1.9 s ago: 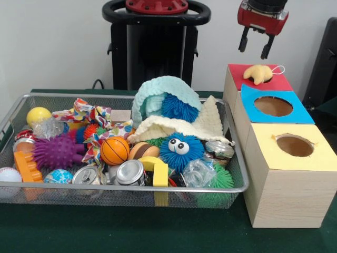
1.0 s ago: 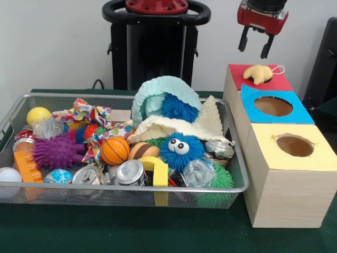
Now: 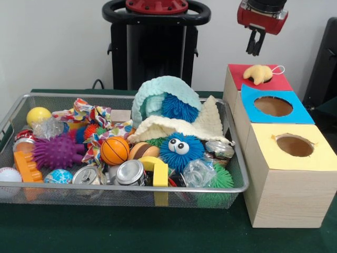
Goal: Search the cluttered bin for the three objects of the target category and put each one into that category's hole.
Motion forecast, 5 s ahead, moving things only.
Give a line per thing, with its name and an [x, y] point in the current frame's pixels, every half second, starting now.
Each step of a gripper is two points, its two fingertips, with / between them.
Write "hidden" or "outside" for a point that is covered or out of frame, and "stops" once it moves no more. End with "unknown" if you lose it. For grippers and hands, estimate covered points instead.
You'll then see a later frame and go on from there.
gripper: [248, 52]/[248, 52] [250, 53]/[250, 53] [252, 57]/[252, 57] [251, 61]/[251, 61] [252, 62]/[252, 62] [253, 63]/[253, 63] [254, 63]/[254, 63] [254, 63]/[254, 63] [252, 58]/[252, 58] [255, 55]/[255, 55] [257, 56]/[257, 56]

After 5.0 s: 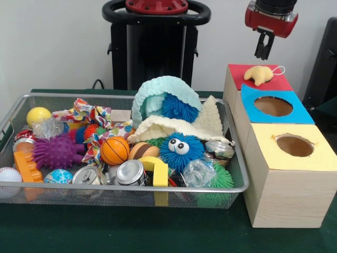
gripper: [257, 56]/[257, 56] [254, 57]/[254, 57] [254, 57]/[254, 57] [256, 63]/[256, 63] [256, 67]/[256, 67] [256, 67]/[256, 67] [254, 66]/[254, 66] stops

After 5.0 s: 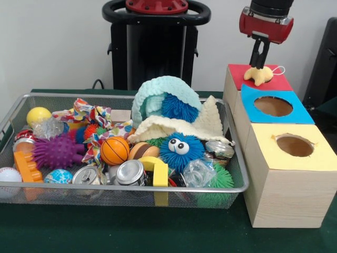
gripper: [252, 65]/[252, 65] [248, 67]/[248, 67] [244, 71]/[244, 71] [244, 71]/[244, 71] [248, 69]/[248, 69] [246, 67]/[246, 67] [246, 67]/[246, 67] [242, 67]/[242, 67] [242, 67]/[242, 67] [243, 65]/[243, 65] [243, 63]/[243, 63]

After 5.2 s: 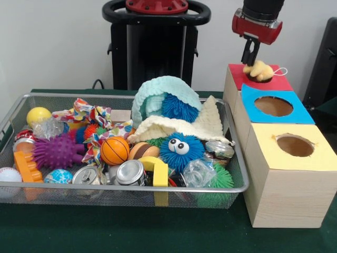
gripper: [243, 62]/[243, 62] [245, 62]/[245, 62] [245, 62]/[245, 62] [241, 63]/[241, 63] [225, 63]/[225, 63] [225, 59]/[225, 59] [229, 55]/[229, 55] [231, 55]/[231, 55] [234, 55]/[234, 55] [238, 55]/[238, 55] [242, 55]/[242, 55]

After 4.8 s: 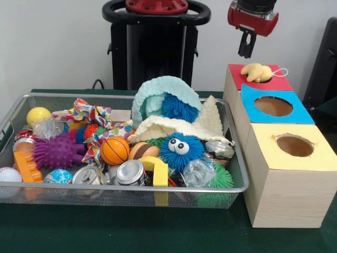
gripper: [240, 54]/[240, 54] [249, 56]/[249, 56] [255, 57]/[255, 57] [251, 61]/[251, 61] [249, 65]/[249, 65] [255, 64]/[255, 64] [260, 63]/[260, 63] [262, 63]/[262, 63] [262, 62]/[262, 62] [258, 61]/[258, 61] [256, 61]/[256, 61]

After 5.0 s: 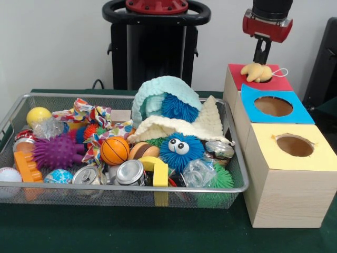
gripper: [255, 62]/[255, 62] [249, 62]/[249, 62] [247, 64]/[247, 64] [247, 65]/[247, 65] [252, 63]/[252, 63] [248, 61]/[248, 61] [246, 58]/[246, 58] [246, 57]/[246, 57] [248, 58]/[248, 58] [249, 58]/[249, 58] [250, 56]/[250, 56]

